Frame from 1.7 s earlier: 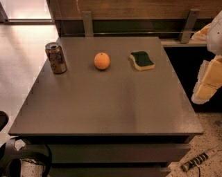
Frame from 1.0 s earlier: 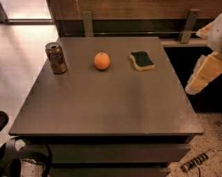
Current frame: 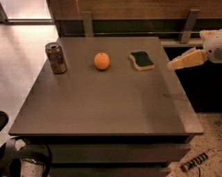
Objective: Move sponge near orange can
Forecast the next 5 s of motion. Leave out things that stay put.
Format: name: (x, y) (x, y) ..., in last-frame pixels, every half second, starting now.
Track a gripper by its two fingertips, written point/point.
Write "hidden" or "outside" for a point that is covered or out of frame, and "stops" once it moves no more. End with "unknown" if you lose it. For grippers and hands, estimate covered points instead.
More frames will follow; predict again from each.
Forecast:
green and yellow sponge: (142, 61) (142, 61) (142, 61) (142, 61) (142, 61) (142, 61) (139, 61) (136, 61) (136, 60) (137, 59) (144, 54)
robot gripper: (169, 66)/(200, 33) (159, 62)/(191, 33) (154, 60)/(185, 33) (145, 63)/(174, 42) (137, 66)/(164, 48) (129, 70)/(154, 53) (127, 68)/(146, 55) (128, 66)/(140, 57) (129, 65)/(139, 57) (131, 64)/(141, 56) (137, 60)/(148, 51)

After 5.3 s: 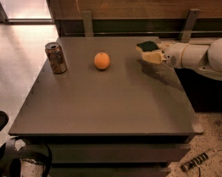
green and yellow sponge: (149, 50) (152, 44) (142, 41) (127, 41) (116, 46) (105, 51) (95, 57) (85, 66) (78, 74) (73, 78) (69, 81)
robot gripper: (143, 56)/(154, 46) (146, 52)/(157, 40) (136, 50)/(147, 36) (123, 52)/(134, 36) (111, 56)/(122, 40) (100, 60)/(110, 45) (91, 65)/(100, 51) (81, 74)/(90, 60) (74, 82)/(83, 68) (69, 87)/(78, 72) (66, 90)/(74, 75)

